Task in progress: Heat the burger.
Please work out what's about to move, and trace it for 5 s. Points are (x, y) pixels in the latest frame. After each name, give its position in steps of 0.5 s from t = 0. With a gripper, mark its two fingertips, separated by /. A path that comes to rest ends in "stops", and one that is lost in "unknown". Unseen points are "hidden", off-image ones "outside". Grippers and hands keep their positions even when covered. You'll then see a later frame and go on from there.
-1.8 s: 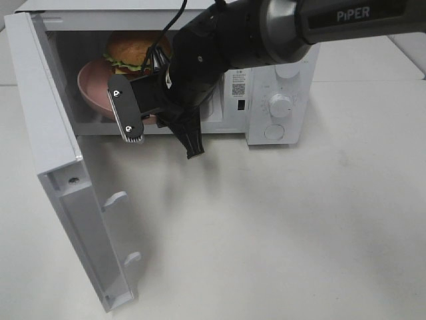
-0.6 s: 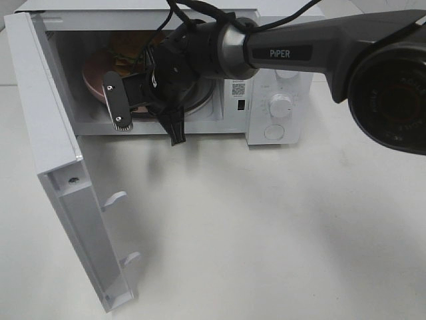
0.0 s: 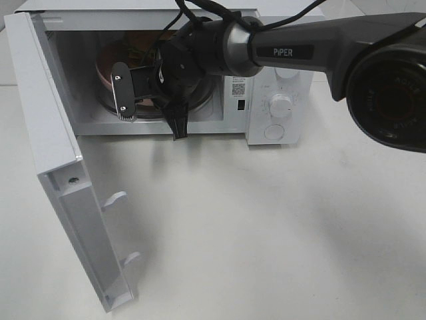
pink plate: (148, 72) (151, 81) stops
burger: (150, 48) (154, 57) stops
right gripper: (156, 98)/(156, 90) (159, 104)/(159, 94) (161, 113)/(161, 93) (166, 125)/(167, 98) (179, 137)/(182, 111) (195, 142)/(201, 117) (215, 155)/(227, 133) (263, 188)/(273, 163) outside outside outside

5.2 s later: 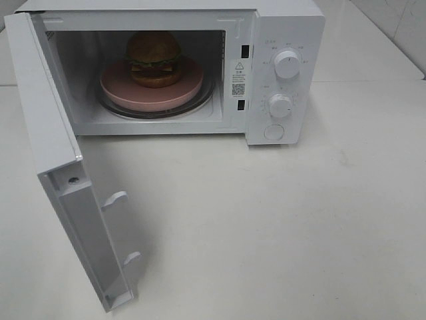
white microwave door: (65, 157) (65, 157) (65, 157) (65, 157) (65, 157) (65, 157) (65, 157) (65, 157) (65, 157) (65, 157) (79, 147)

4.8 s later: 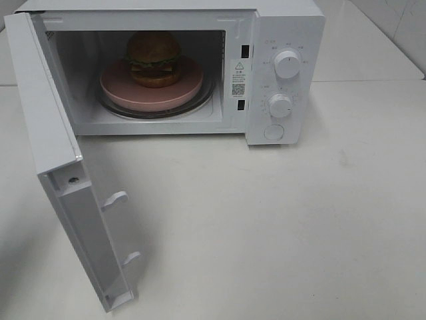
white microwave door: (65, 157) (100, 133) (134, 108) (142, 85) (142, 85) (142, 85) (141, 83) stops
left gripper: outside outside (99, 93)/(103, 98) (148, 76)/(152, 81) (179, 65)/(184, 69) (207, 54)/(212, 58) (223, 45)/(228, 48) (218, 39)/(223, 41) (205, 58)/(214, 63) (182, 88)/(197, 94) (106, 68)/(121, 73)

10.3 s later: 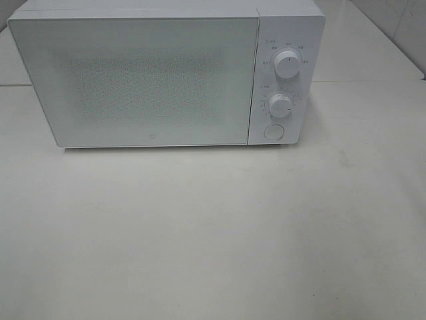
right gripper: outside outside outside (412, 83)/(425, 85) (356, 109)/(410, 110) (299, 117)/(353, 117) (275, 108)/(326, 109) (259, 102)/(307, 103) (258, 98)/(303, 99) (255, 98)/(300, 99) (257, 98)/(297, 99)

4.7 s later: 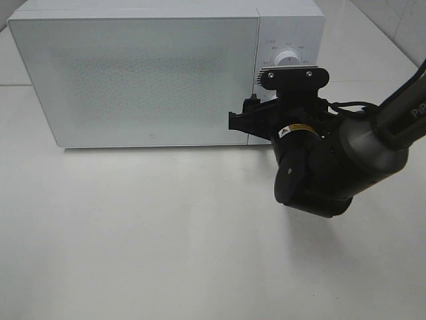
right gripper: (254, 97)/(298, 98) (259, 98)/(296, 100) (264, 100)/(293, 102) (268, 101)/(292, 103) (271, 98)/(290, 108) (276, 94)/(285, 114) (280, 93)/(278, 116) (281, 93)/(277, 116) (280, 92)/(276, 117) (276, 91)/(275, 127) (278, 92)/(284, 127)

